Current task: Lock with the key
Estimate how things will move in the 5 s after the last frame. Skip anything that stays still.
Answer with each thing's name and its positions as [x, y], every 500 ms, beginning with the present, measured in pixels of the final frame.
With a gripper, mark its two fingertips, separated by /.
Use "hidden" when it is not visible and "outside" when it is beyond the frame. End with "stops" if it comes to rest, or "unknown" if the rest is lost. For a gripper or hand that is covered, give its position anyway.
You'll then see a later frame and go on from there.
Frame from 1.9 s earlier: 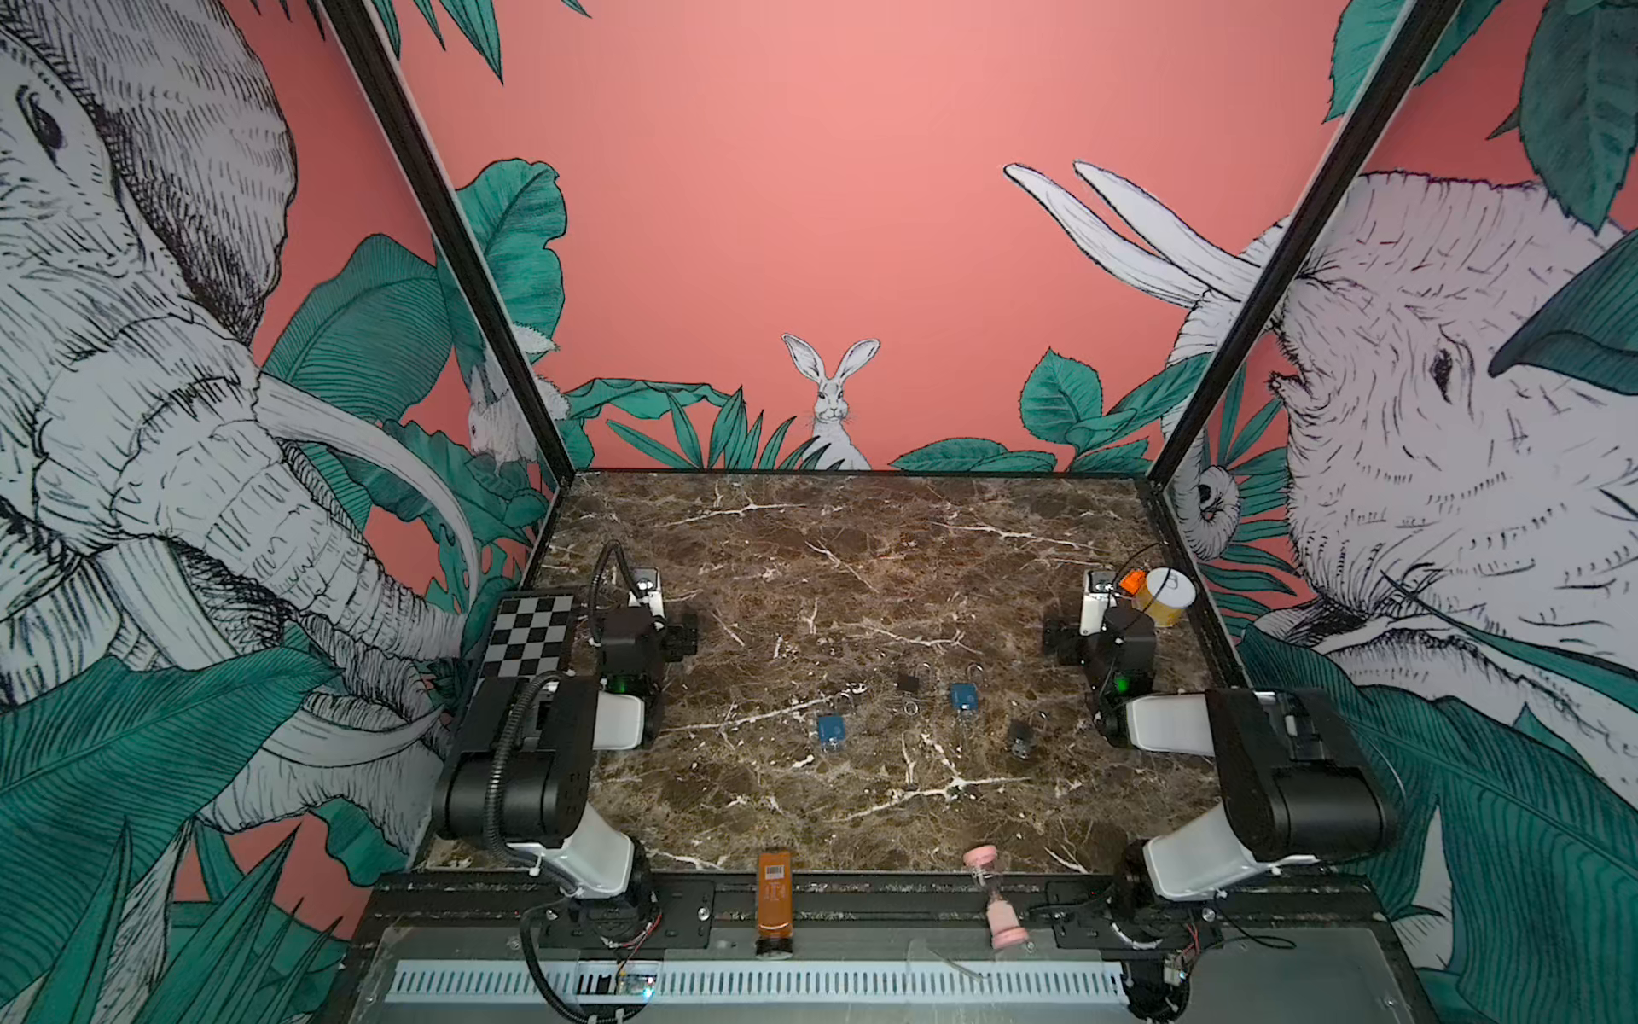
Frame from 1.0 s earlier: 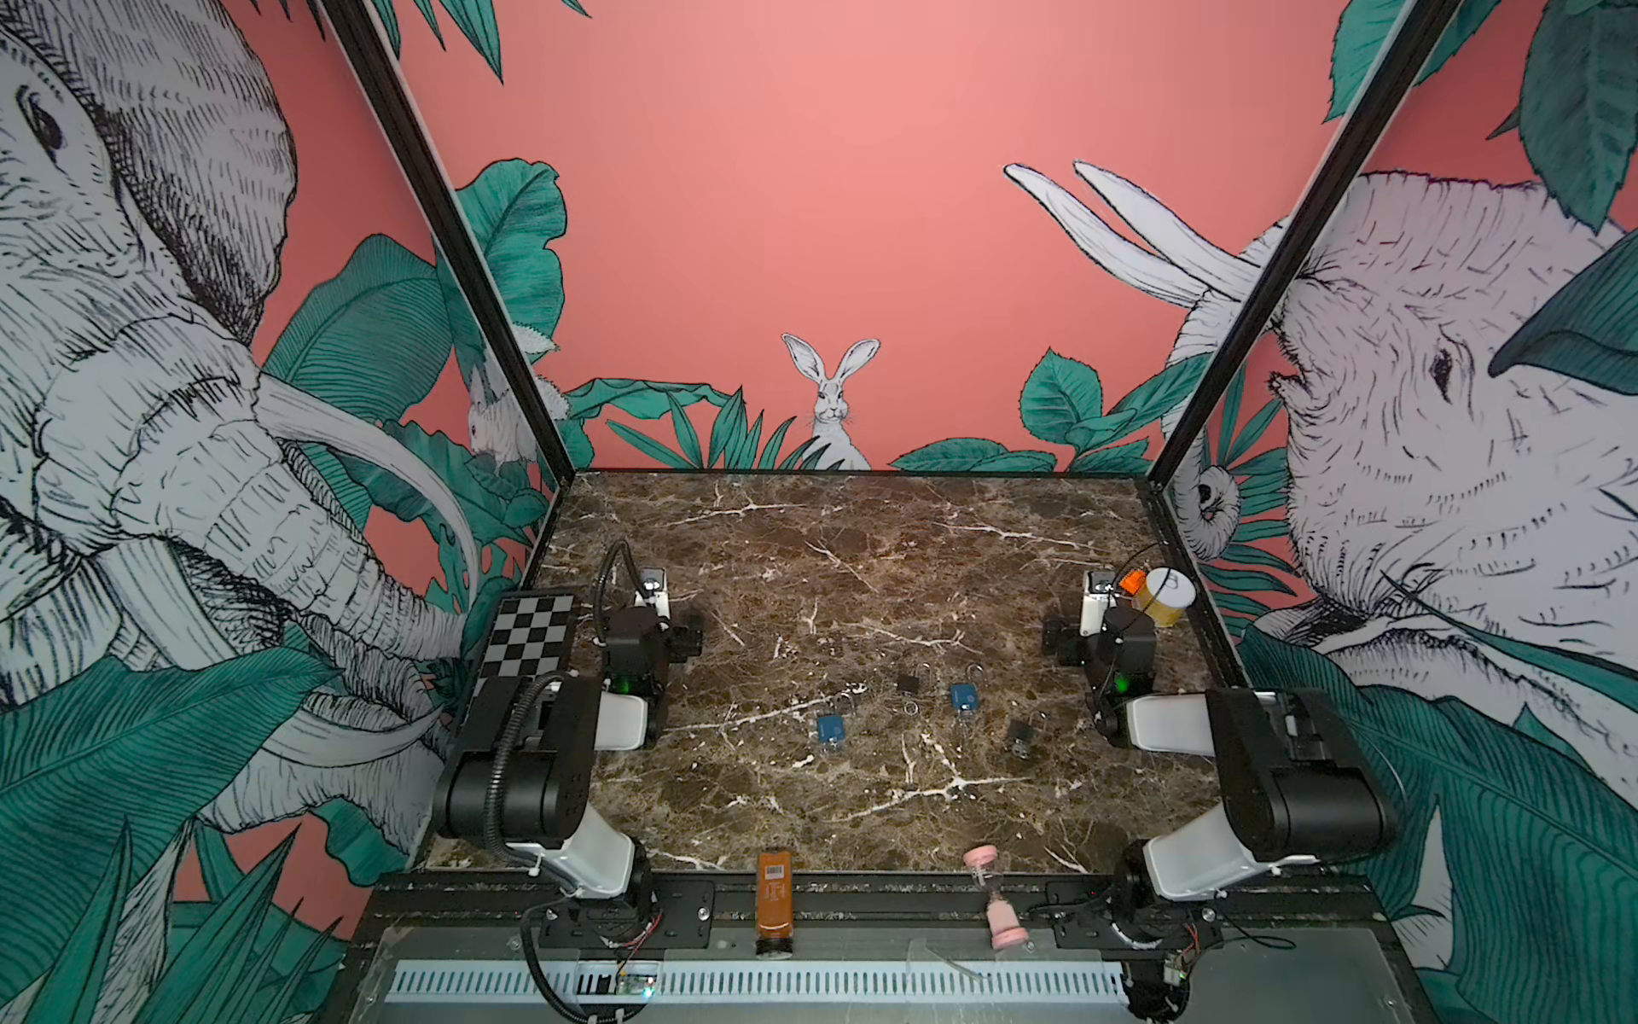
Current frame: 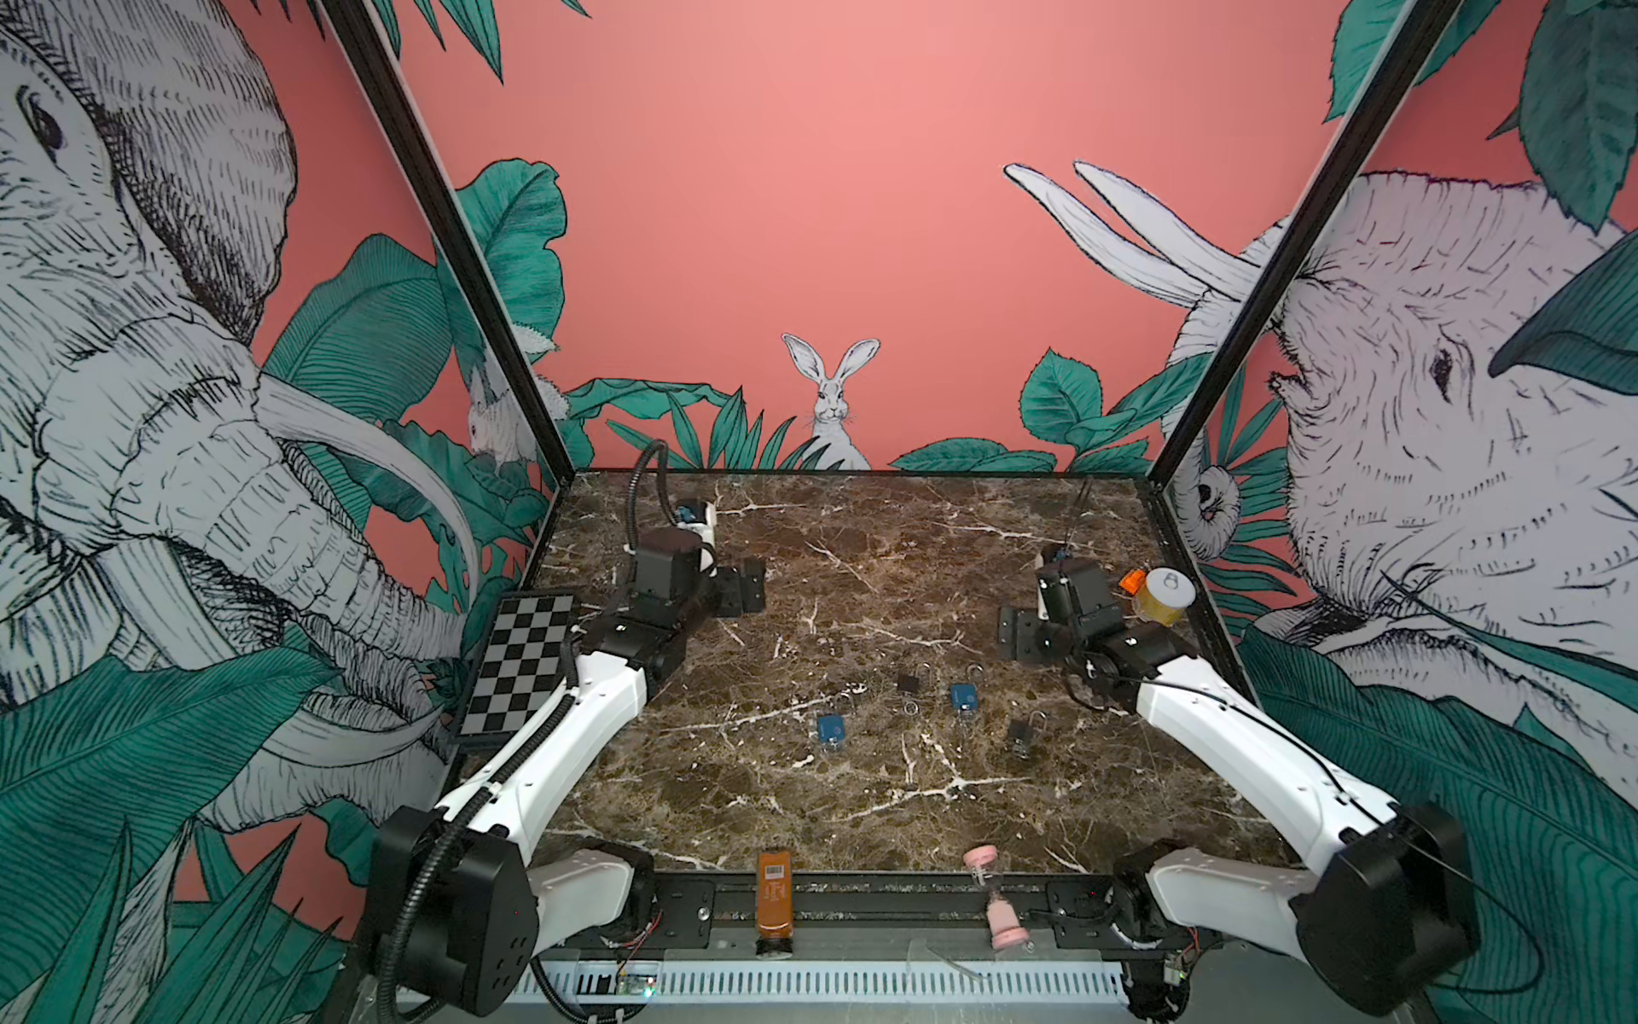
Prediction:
black padlock with key: [1019, 737] [1019, 737] [1019, 737] [1019, 737] [1019, 737] [1011, 730] [961, 699] [904, 684] [893, 676] stops
robot's left gripper: [698, 567]/[758, 563] [795, 598]/[849, 608] [816, 595]/[867, 606] [824, 603]/[874, 613] [827, 605]/[875, 617] [830, 606]/[876, 618] [849, 612]/[889, 618] [870, 636]/[901, 632] [884, 649]/[905, 642] [892, 651]/[904, 646] [898, 648]/[903, 646]
robot's right gripper: [997, 622]/[1056, 626] [1003, 705]/[1052, 719] [1002, 715]/[1036, 728] [1005, 727]/[1033, 738] [1004, 728]/[1026, 736] [1002, 727]/[1019, 732] [948, 689]/[964, 687] [893, 686]/[907, 679] [885, 678]/[899, 671] stops

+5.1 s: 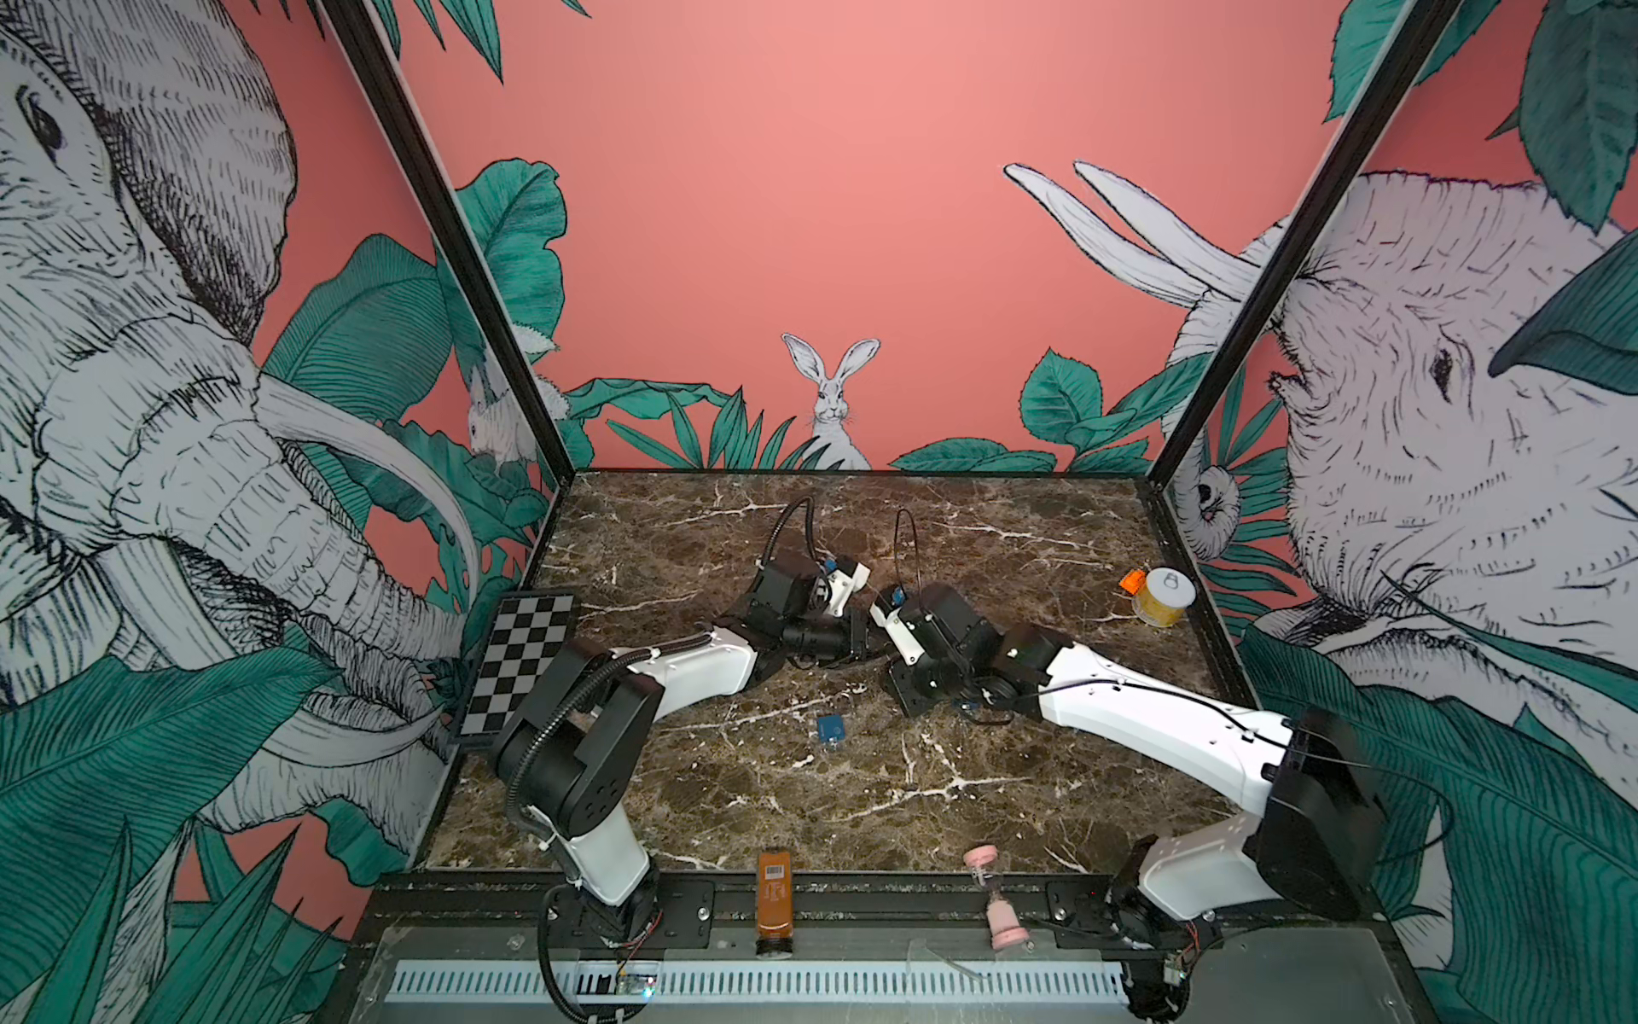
black padlock with key: [891, 676] [891, 671] [893, 639] [890, 580] [888, 570] [890, 565] [893, 565] [895, 565] [923, 561] [922, 574] [918, 579]
robot's left gripper: [899, 648]/[903, 646] [903, 644]/[905, 644] [892, 617]/[893, 616] [880, 551]/[880, 550] [883, 547]/[883, 546] [884, 540]/[884, 538] [889, 534]/[889, 533] [891, 535]/[891, 534] [808, 492]/[851, 480] [841, 532]/[868, 550] [888, 543]/[901, 560]
robot's right gripper: [881, 681]/[895, 674] [883, 678]/[897, 671] [907, 630]/[933, 621] [923, 582]/[946, 562] [889, 578]/[900, 566] [890, 580]/[900, 569] [891, 577]/[900, 567] [896, 572]/[899, 569] [924, 554]/[927, 553] [914, 581]/[914, 584] [914, 585]/[914, 588]

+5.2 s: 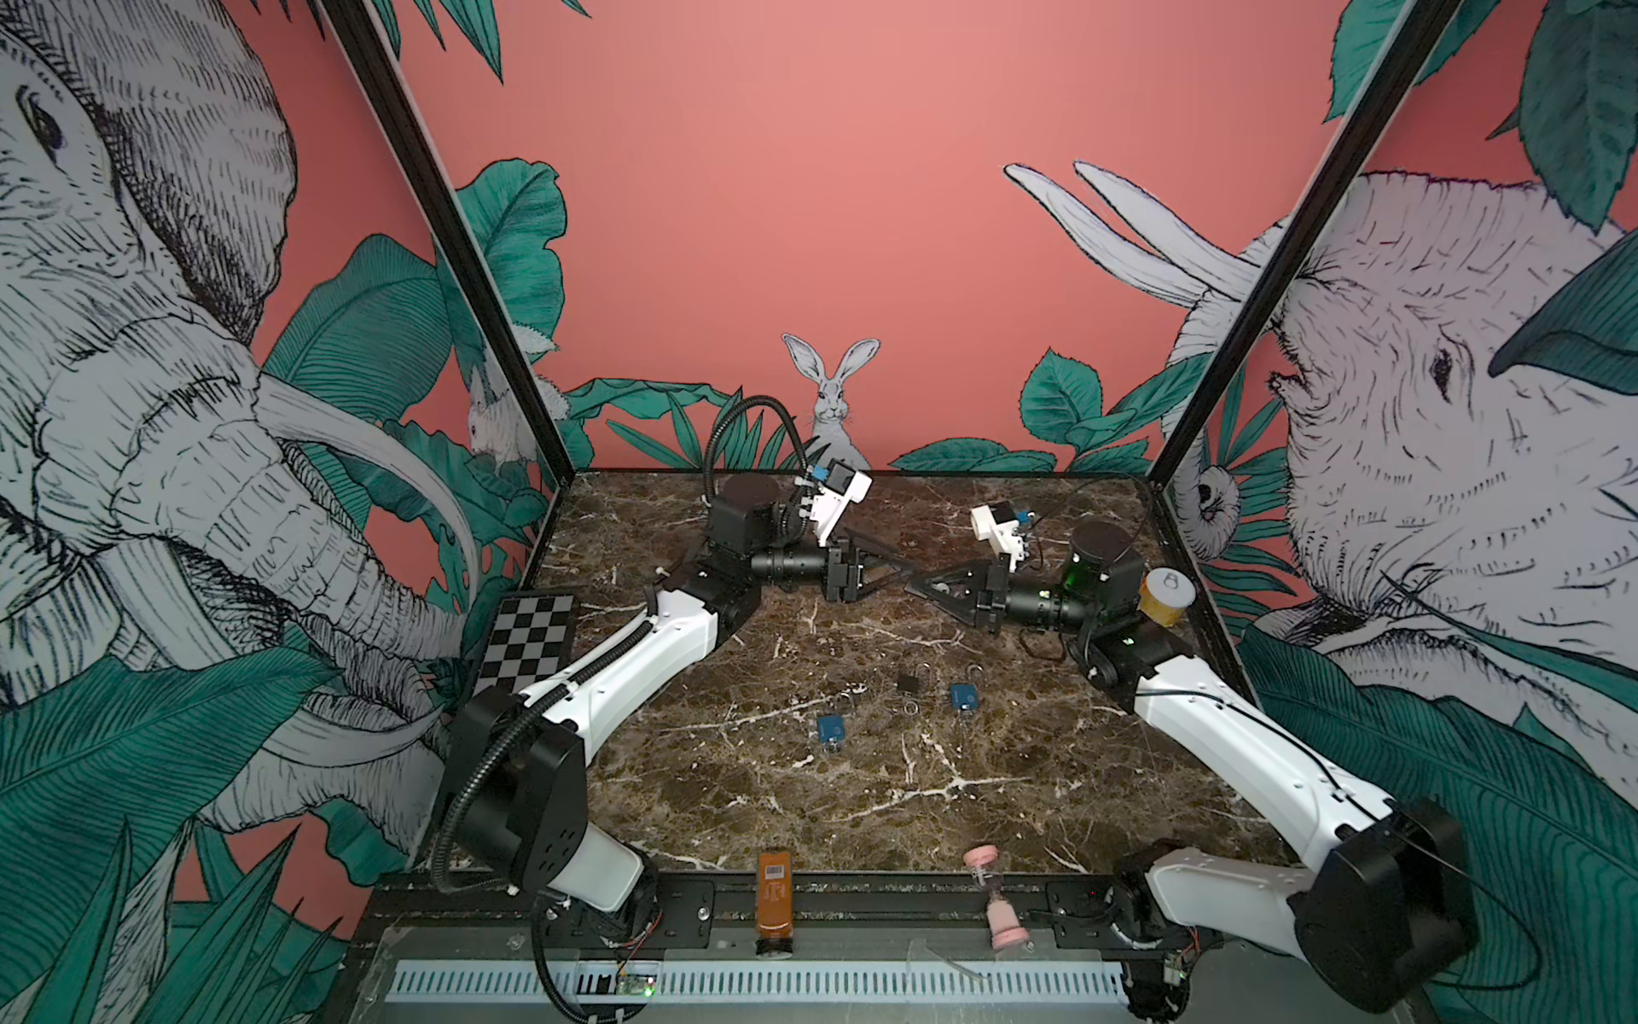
black padlock with key: [916, 581] [911, 584] [913, 584] [915, 585] [917, 587] [920, 591] [920, 597] [920, 598] [923, 593] [924, 588] [947, 606]
robot's left gripper: [898, 554]/[910, 568] [905, 562]/[912, 570] [905, 573]/[912, 579] [908, 575]/[912, 579] [908, 578]/[911, 580] [909, 580]/[909, 580] [906, 593]/[907, 593] [912, 593]/[912, 593] [916, 590]/[917, 590] [920, 581]/[920, 581] [898, 600]/[924, 604]

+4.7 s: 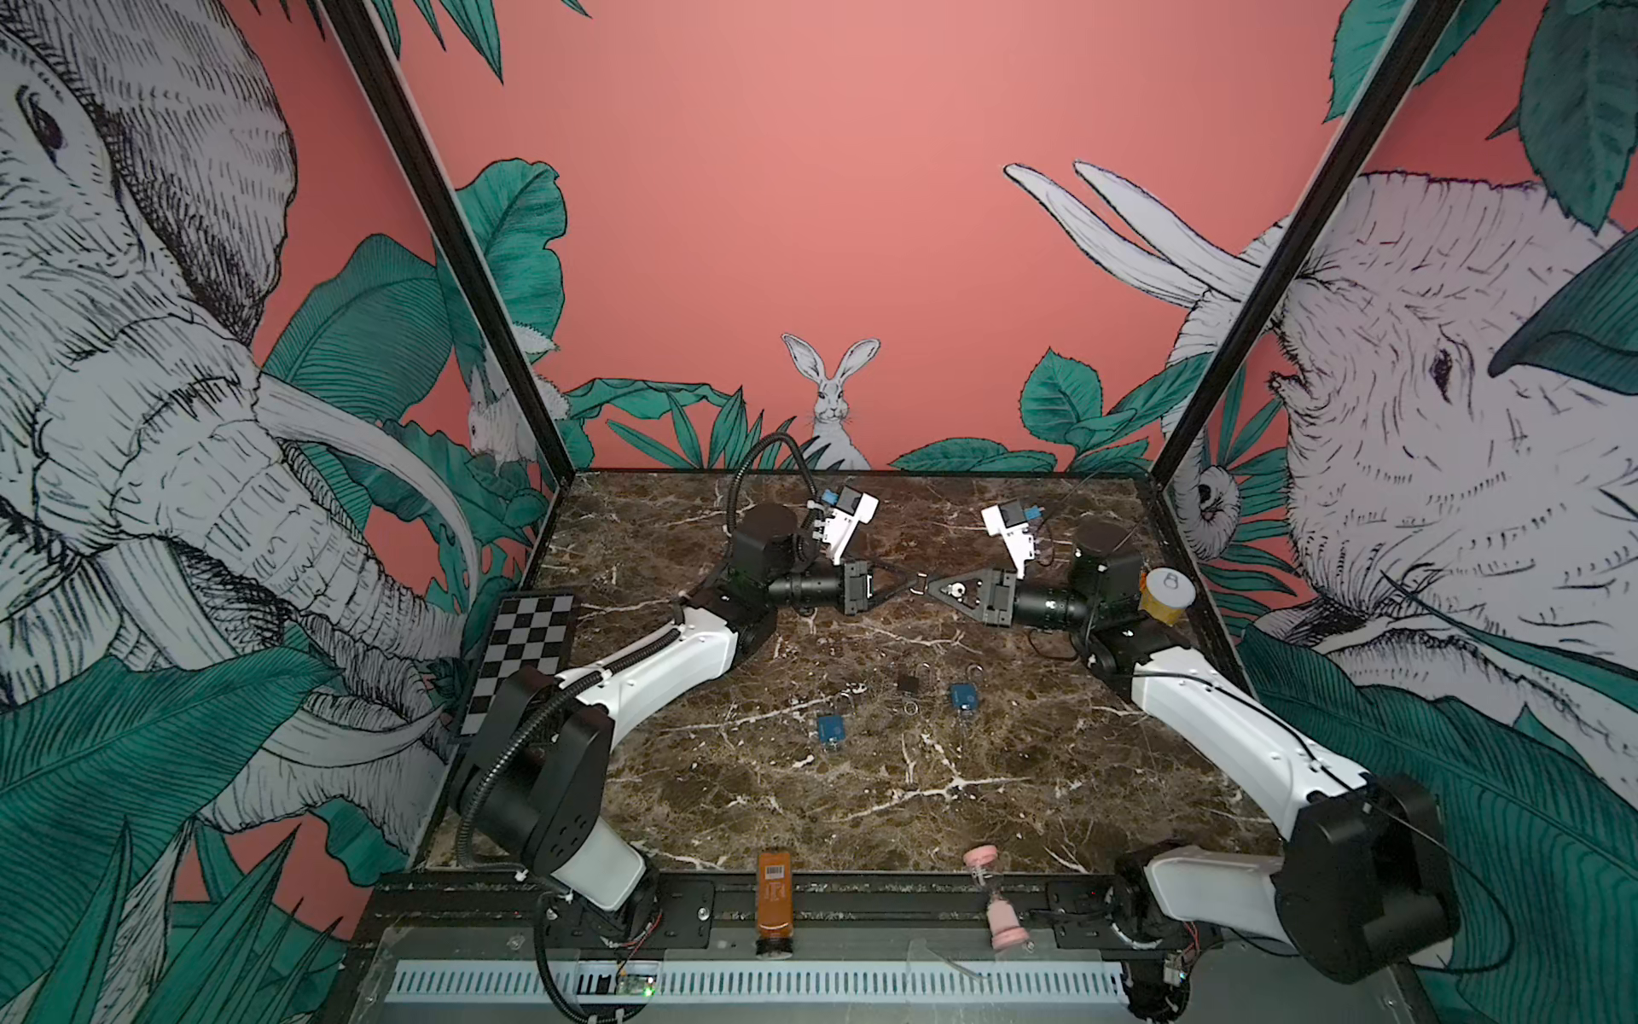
black padlock with key: [924, 586] [962, 620] [973, 643] [944, 632] [931, 626] [932, 616] [936, 613] stops
robot's left gripper: [917, 583]/[920, 584] [862, 585]/[894, 588] [829, 591]/[861, 594] [869, 593]/[890, 600] [887, 594]/[899, 603] [899, 600]/[907, 609] [914, 613]/[919, 618] [931, 618]/[932, 620] stops
robot's right gripper: [927, 589]/[928, 589] [953, 616]/[955, 617] [970, 646]/[973, 647] [942, 633]/[944, 634] [935, 632]/[936, 632] [940, 621]/[941, 620] [942, 620]/[942, 619] [942, 620]/[942, 620] [944, 619]/[944, 618] stops

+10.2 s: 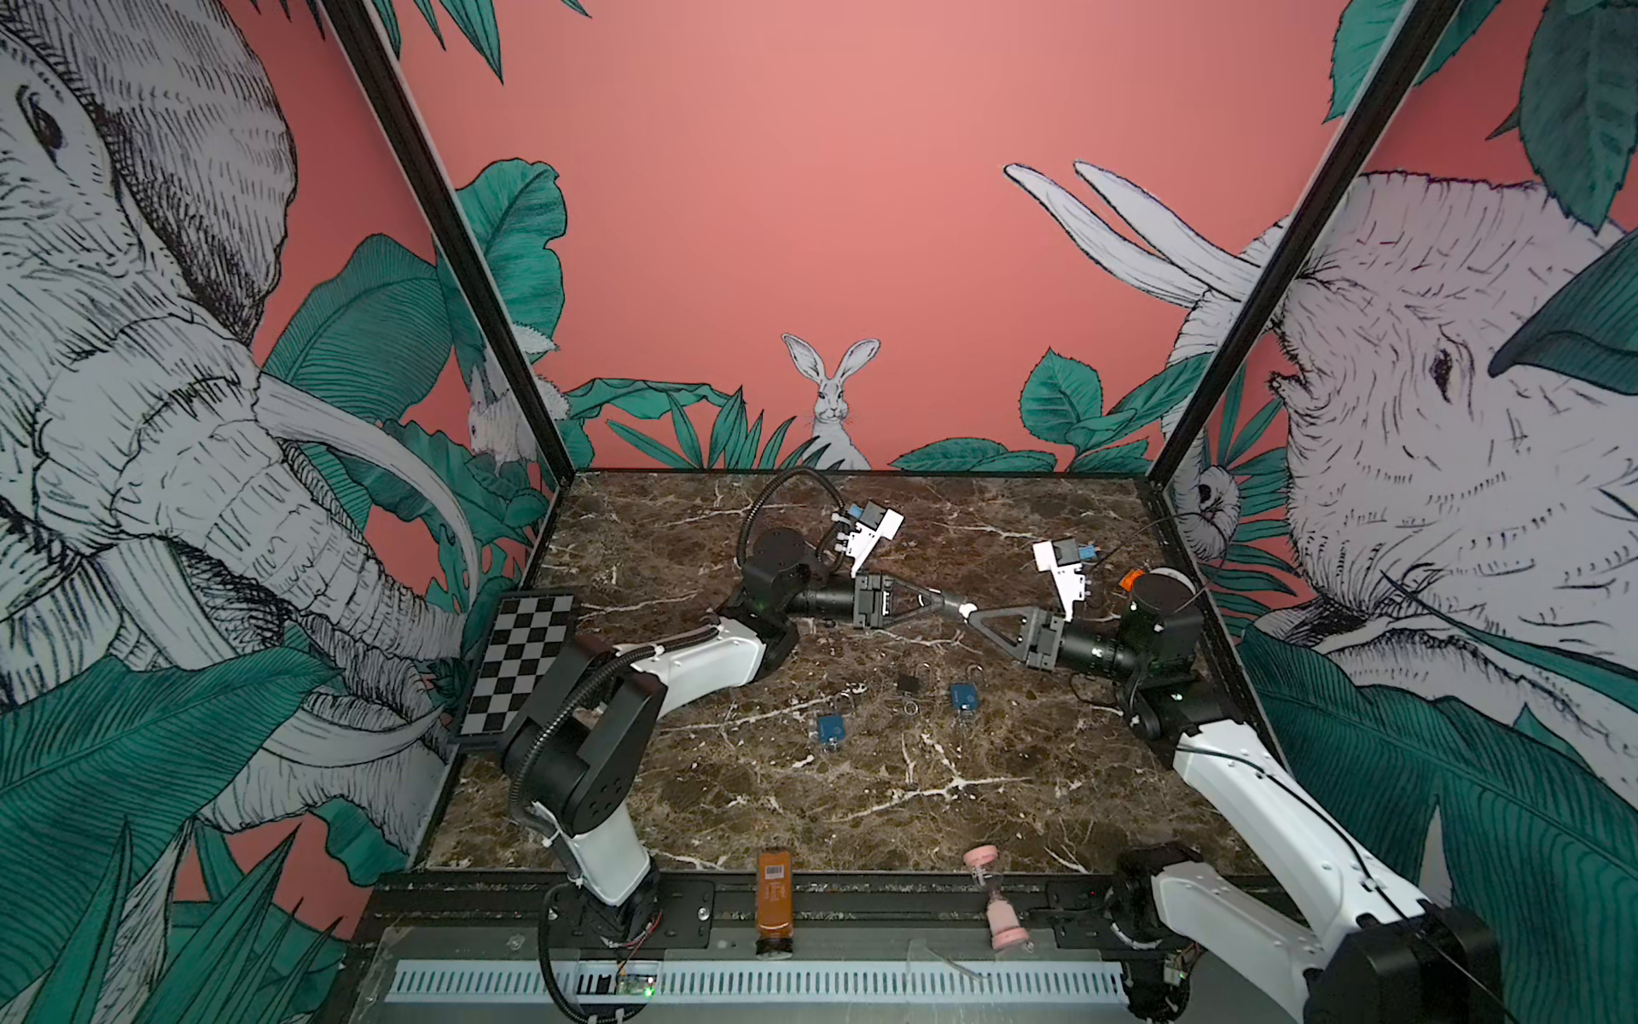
black padlock with key: [947, 604] [949, 607] [928, 584] [981, 631] [1015, 685] [1030, 704] stops
robot's left gripper: [939, 600]/[939, 601] [939, 603]/[939, 603] [915, 582]/[916, 583] [971, 608]/[973, 609] [1009, 679]/[1012, 680] [1035, 698]/[1038, 699] [1031, 707]/[1034, 709] [1029, 699]/[1040, 705] [1027, 674]/[1047, 686] [991, 603]/[1033, 633] [919, 584]/[970, 617]
robot's right gripper: [970, 619]/[971, 619] [973, 622]/[973, 622] [986, 624]/[986, 624] [1028, 659]/[1028, 659] [1063, 713]/[1064, 713] [1070, 714]/[1070, 714] [1058, 703]/[1058, 703] [1053, 697]/[1059, 706] [1058, 691]/[1065, 701] [1048, 656]/[1085, 691] [1034, 658]/[1076, 690]

